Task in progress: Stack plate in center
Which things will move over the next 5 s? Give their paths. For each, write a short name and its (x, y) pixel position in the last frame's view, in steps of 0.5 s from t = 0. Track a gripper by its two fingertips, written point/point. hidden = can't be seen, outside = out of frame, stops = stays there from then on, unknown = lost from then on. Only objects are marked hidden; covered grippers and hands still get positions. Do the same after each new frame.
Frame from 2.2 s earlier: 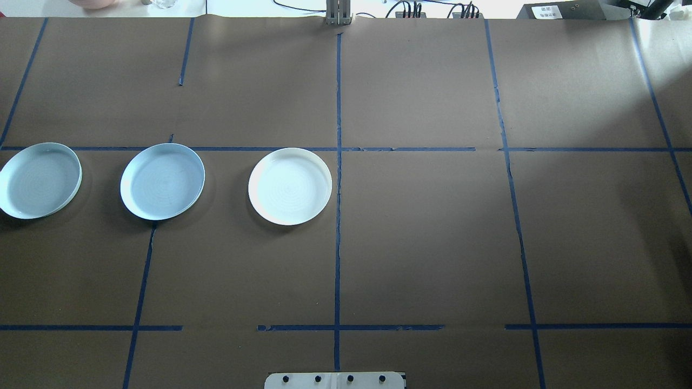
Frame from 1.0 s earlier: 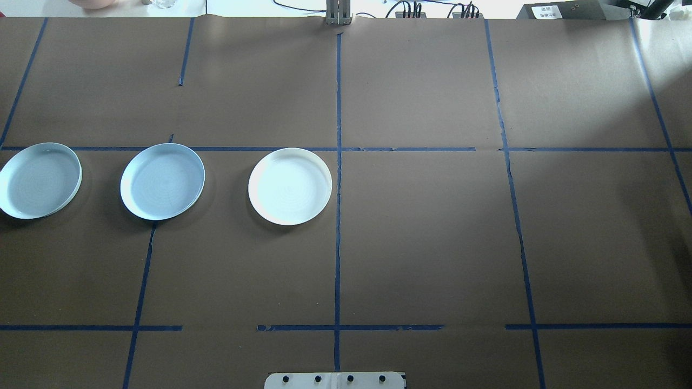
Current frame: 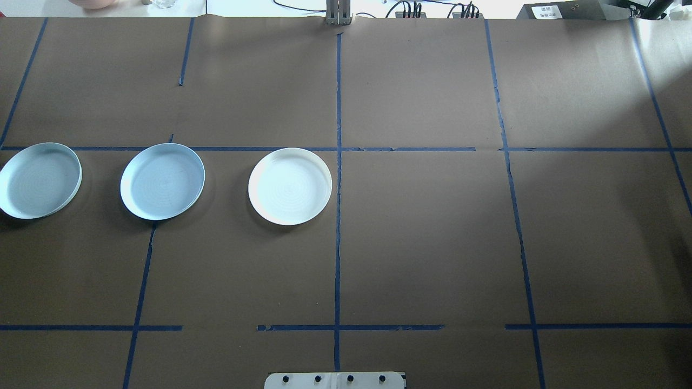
light blue plate: (39, 180) (39, 180) (39, 180) (44, 180) (49, 176) (64, 162) (102, 158) (146, 158) (159, 161) (162, 166) (163, 168)
gripper: outside (18, 176)/(0, 187) (15, 181)/(2, 187) (12, 182)/(7, 184) (16, 176)/(10, 178) (31, 163)/(26, 165) (69, 160)/(64, 162) (112, 160)/(108, 162) (124, 163)/(119, 166) (127, 167)/(123, 169) (128, 169)/(123, 172)

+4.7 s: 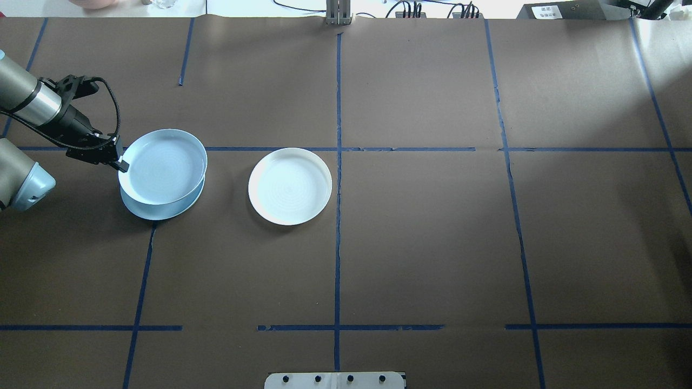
light blue plate: (163, 166) (162, 169) (159, 173) (159, 175) (164, 180) stops
gripper: (128, 168)/(123, 170) (128, 170)/(123, 173) (124, 174)/(120, 176) (123, 176)/(119, 178) (128, 175)/(112, 180) (141, 169)/(111, 177) (187, 171)/(156, 179) (241, 180)/(210, 191) (256, 174)/(225, 187) (264, 178)/(235, 189) (267, 184)/(246, 193)

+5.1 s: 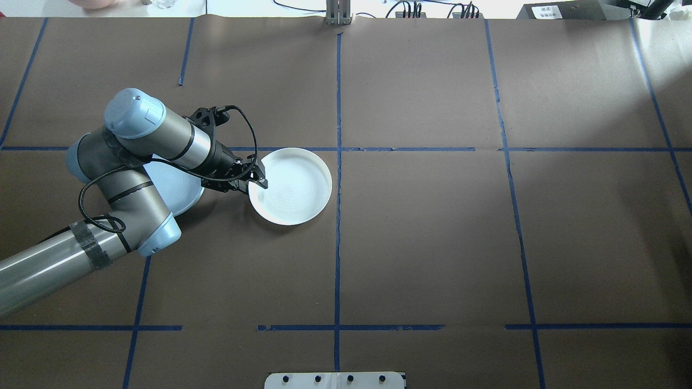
white plate: (290, 186) (292, 186) (292, 186) (294, 177) (254, 137) (204, 146) (173, 159) (163, 164) (161, 168) (160, 172) (162, 177)
gripper: (267, 185)/(248, 193) (264, 187)/(255, 191) (261, 188)/(256, 190) (258, 185)/(254, 187) (217, 147)/(213, 149) (168, 154)/(163, 156) (138, 165)/(133, 167) (127, 170)/(123, 172) (124, 174)/(120, 176) (122, 176)/(117, 179) (120, 175)/(107, 180)

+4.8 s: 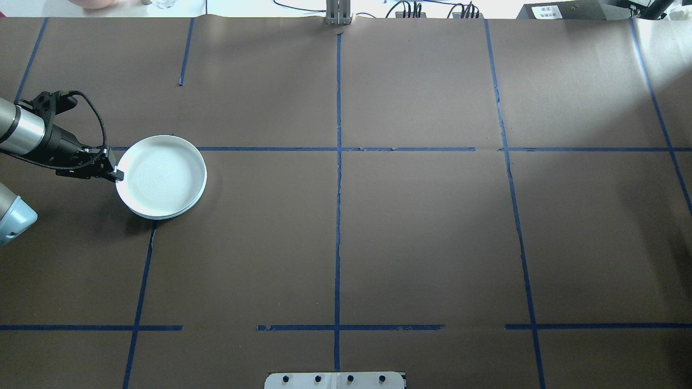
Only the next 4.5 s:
gripper: (123, 176)/(116, 180) (115, 172)/(94, 178) (77, 158)/(46, 165) outside outside outside outside outside outside outside

